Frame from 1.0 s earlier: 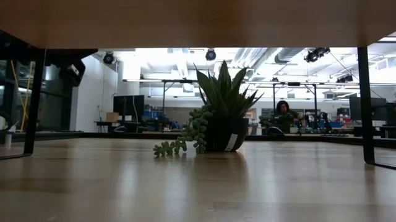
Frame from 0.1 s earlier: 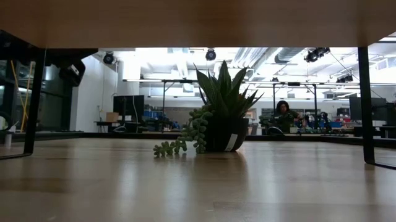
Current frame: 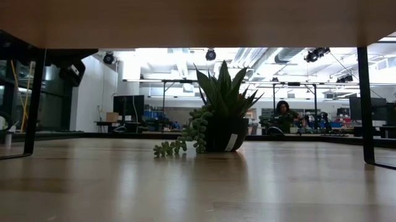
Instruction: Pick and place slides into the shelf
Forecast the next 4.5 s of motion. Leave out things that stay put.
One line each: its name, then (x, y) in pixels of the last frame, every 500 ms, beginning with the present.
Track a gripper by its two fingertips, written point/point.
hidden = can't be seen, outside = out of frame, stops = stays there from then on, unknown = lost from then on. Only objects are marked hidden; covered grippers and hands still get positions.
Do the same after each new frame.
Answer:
right gripper: outside (316, 26)/(319, 17) (312, 42)/(315, 33) (311, 46)/(314, 38) (310, 51)/(312, 42) stops

